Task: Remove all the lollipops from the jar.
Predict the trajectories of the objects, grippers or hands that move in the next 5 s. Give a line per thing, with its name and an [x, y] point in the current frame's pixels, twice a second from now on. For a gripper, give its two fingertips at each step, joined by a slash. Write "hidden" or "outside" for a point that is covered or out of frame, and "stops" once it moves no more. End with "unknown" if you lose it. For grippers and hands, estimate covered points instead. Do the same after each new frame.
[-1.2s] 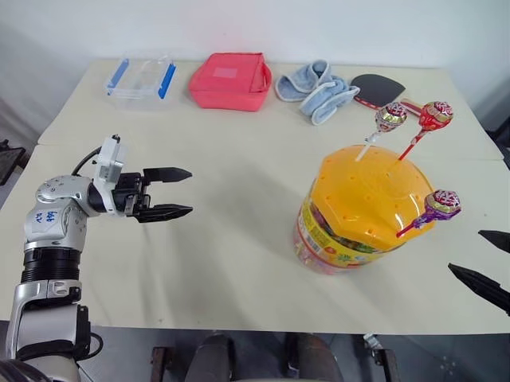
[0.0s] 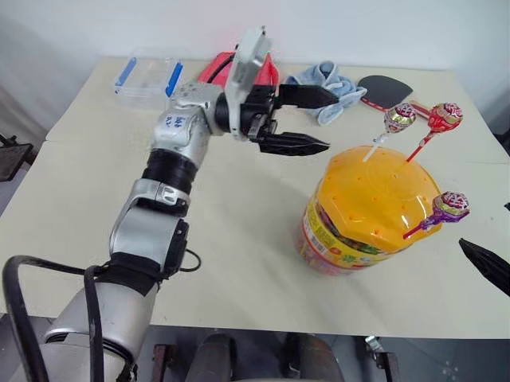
white and gold lollipop: [392, 129] [390, 127] [395, 104] [339, 50] [197, 160] [155, 201] stops
purple lollipop: [441, 213] [439, 212] [441, 212] [437, 210] [433, 207] [429, 204] [425, 201] [423, 198] [426, 196] [464, 158] [473, 193]
red lollipop: [438, 127] [435, 125] [438, 126] [433, 125] [428, 122] [423, 119] [417, 117] [415, 116] [418, 116] stops
left gripper: [339, 99]/[330, 146] [390, 110]/[383, 152] [397, 111]/[395, 126] [340, 60]/[343, 67] [197, 164]/[198, 169] [179, 173]/[185, 187] [234, 138]/[241, 169] [268, 147]/[260, 186] [255, 153]/[242, 195] [248, 152]/[237, 193] [246, 147]/[235, 189]
right gripper: [504, 205]/[459, 240] [508, 218]/[467, 252] [508, 215]/[472, 248] [508, 206]/[473, 241] [506, 195]/[464, 228] [504, 192]/[460, 225] [497, 191]/[456, 227] [442, 183]/[409, 224] [387, 179]/[367, 215] [414, 157]/[410, 164] [440, 192]/[437, 197]

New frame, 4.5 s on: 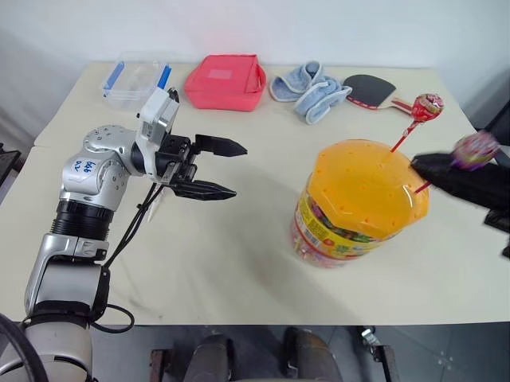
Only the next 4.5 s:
purple lollipop: [464, 158] [473, 193] [482, 228] [433, 229] [416, 226] [418, 227] [419, 226] [418, 225] [415, 223] [412, 222]
red lollipop: [422, 117] [420, 117] [419, 116] [416, 115] [418, 115] [422, 114] [467, 69] [491, 78] [483, 143] [475, 207]
left gripper: [248, 152]/[237, 193] [246, 147]/[235, 189] [244, 142]/[234, 185] [243, 146]/[233, 189] [247, 147]/[237, 191] [252, 146]/[241, 191] [250, 145]/[239, 190] [245, 143]/[236, 187] [239, 142]/[233, 183] [232, 141]/[229, 179]
right gripper: [414, 157]/[410, 164] [440, 192]/[437, 197] [466, 228]/[464, 231] [483, 210]/[456, 218] [449, 158]/[417, 178] [390, 115]/[375, 136] [428, 63]/[422, 72] [468, 65]/[456, 73] [482, 122]/[457, 131] [495, 179]/[459, 190]

